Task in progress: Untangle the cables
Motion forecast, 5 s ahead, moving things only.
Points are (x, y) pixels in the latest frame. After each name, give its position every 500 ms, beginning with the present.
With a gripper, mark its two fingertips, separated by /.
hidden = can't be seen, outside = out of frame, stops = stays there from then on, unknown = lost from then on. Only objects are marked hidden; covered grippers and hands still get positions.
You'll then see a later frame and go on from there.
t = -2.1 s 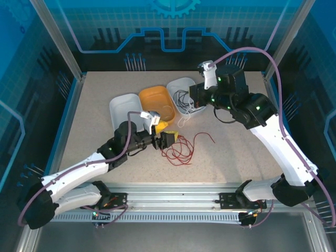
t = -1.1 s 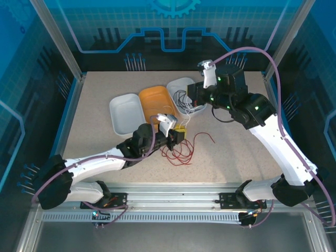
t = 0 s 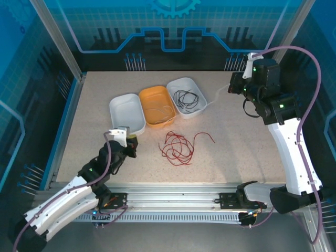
white cable: (212, 101) (234, 109) (215, 110) (186, 109) (156, 108) (155, 110) (154, 111) stops
white cable: (156, 123) (117, 120) (107, 116) (105, 111) (103, 107) (115, 103) (128, 98) (140, 92) (151, 81) (160, 82) (159, 101)
robot's left gripper: (135, 136)/(135, 136) (109, 123)/(109, 123) (102, 112)/(102, 112) (105, 111)/(105, 111) (109, 112)/(109, 112) (115, 111)/(115, 111) (124, 104)/(124, 104) (140, 89)/(140, 89) (153, 76)/(153, 76) (160, 76)/(160, 76) (159, 90)/(159, 90)
robot's right gripper: (235, 76)/(235, 76) (248, 84)/(248, 84) (210, 88)/(210, 88) (165, 90)/(165, 90) (150, 96)/(151, 96) (151, 103)/(159, 102) (168, 113)/(184, 109) (190, 130)/(209, 129) (206, 130)/(225, 133) (208, 132)/(227, 134) (208, 132)/(227, 135)

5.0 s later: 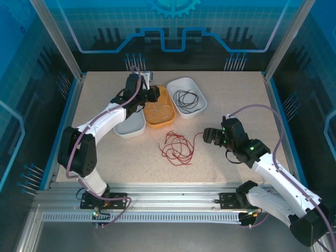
white cable: (159, 102) (160, 108) (160, 110) stops
red cable: (177, 149) (177, 149) (177, 149) (177, 149) (177, 149) (177, 149) (177, 149) (181, 148) (191, 142) (199, 123) (198, 100)
red cable: (176, 145) (176, 145) (176, 145) (176, 145) (176, 145) (176, 145) (176, 145) (181, 146) (189, 144) (192, 138) (189, 136)
red cable: (178, 150) (178, 150) (178, 150) (178, 150) (178, 150) (178, 150) (178, 150) (184, 150) (192, 148) (196, 142) (201, 143)
robot's left gripper: (158, 91)/(158, 91) (159, 97)/(159, 97) (156, 115)/(163, 116) (150, 108)/(167, 110) (147, 115)/(166, 118) (133, 141)/(150, 138) (132, 143)/(148, 139) (131, 143)/(147, 139) (135, 142)/(150, 139) (144, 139)/(158, 140) (148, 136)/(162, 137)
robot's right gripper: (208, 133)/(227, 135) (206, 134)/(225, 136) (206, 134)/(225, 137) (206, 134)/(225, 137) (203, 139)/(221, 142) (184, 155)/(195, 151) (175, 159)/(182, 154) (188, 150)/(188, 150) (201, 135)/(201, 135) (208, 118)/(208, 118) (212, 97)/(212, 97)

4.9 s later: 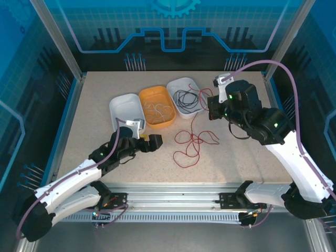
red cable: (201, 100) (189, 100) (156, 99) (128, 101) (125, 109) (126, 116) stops
robot's left gripper: (147, 137)/(162, 137) (149, 136)/(163, 137) (120, 133)/(136, 129) (102, 136)/(118, 130) (101, 138)/(117, 131) (101, 138)/(118, 131) (112, 136)/(129, 131) (146, 133)/(162, 135) (170, 136)/(179, 139) (182, 133)/(188, 136) (190, 130)/(190, 130)
robot's right gripper: (210, 99)/(210, 99) (205, 97)/(205, 97) (162, 96)/(162, 96) (126, 96)/(126, 96) (126, 103)/(126, 103) (127, 116)/(132, 112) (143, 114)/(152, 109) (177, 124)/(196, 119) (207, 126)/(227, 129) (211, 129)/(230, 133) (211, 136)/(229, 141)

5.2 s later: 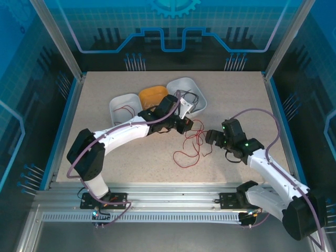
red cable: (195, 130) (197, 127) (197, 127) (196, 122) (174, 116) (148, 110) (132, 108) (131, 113) (130, 117) stops
robot's left gripper: (192, 125)/(192, 125) (196, 123)/(196, 123) (195, 124)/(195, 124) (194, 122)/(194, 122) (172, 108)/(172, 108) (135, 100)/(135, 100) (127, 98)/(127, 98) (129, 103)/(129, 103) (126, 113)/(132, 114) (120, 112)/(138, 113) (114, 112)/(133, 111)
robot's right gripper: (210, 136)/(228, 141) (204, 138)/(217, 141) (196, 142)/(206, 142) (200, 140)/(202, 140) (206, 142)/(206, 142) (207, 140)/(207, 140) stops

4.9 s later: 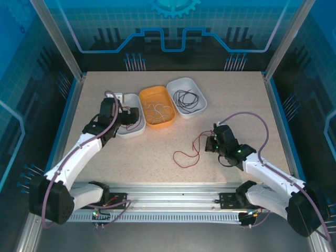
red cable: (204, 139) (205, 136) (204, 129) (193, 117) (154, 98) (124, 103) (124, 110) (125, 115) stops
robot's left gripper: (115, 111)/(134, 111) (115, 112)/(134, 110) (112, 112)/(131, 110) (110, 117)/(129, 114) (94, 123)/(112, 116) (90, 127)/(109, 119) (90, 127)/(109, 119) (91, 127)/(109, 119) (92, 127)/(110, 119) (96, 127)/(114, 119) (122, 138)/(138, 134)
robot's right gripper: (209, 140)/(209, 140) (211, 138)/(211, 138) (211, 131)/(211, 131) (198, 119)/(198, 119) (156, 102)/(156, 102) (128, 98)/(128, 98) (128, 106)/(128, 106) (127, 112)/(128, 111) (125, 116)/(130, 112) (139, 118)/(156, 108) (176, 125)/(196, 120)

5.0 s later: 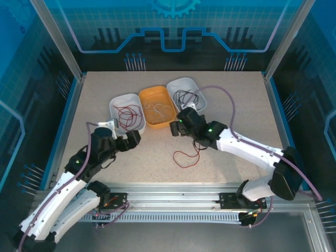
red cable: (192, 151) (192, 151) (192, 151) (192, 151) (185, 147) (176, 142) (165, 134) (142, 118) (123, 110) (121, 109) (126, 114)
robot's left gripper: (121, 138)/(138, 134) (151, 153)/(168, 154) (165, 156)/(177, 158) (170, 157)/(178, 159) (176, 155)/(176, 155) (173, 144)/(173, 144) (150, 130)/(150, 130) (125, 114)/(125, 114) (108, 102)/(108, 102) (109, 100)/(109, 100) (117, 107)/(117, 107)
robot's right gripper: (175, 125)/(195, 120) (205, 133)/(225, 135) (214, 137)/(233, 141) (214, 138)/(233, 142) stops

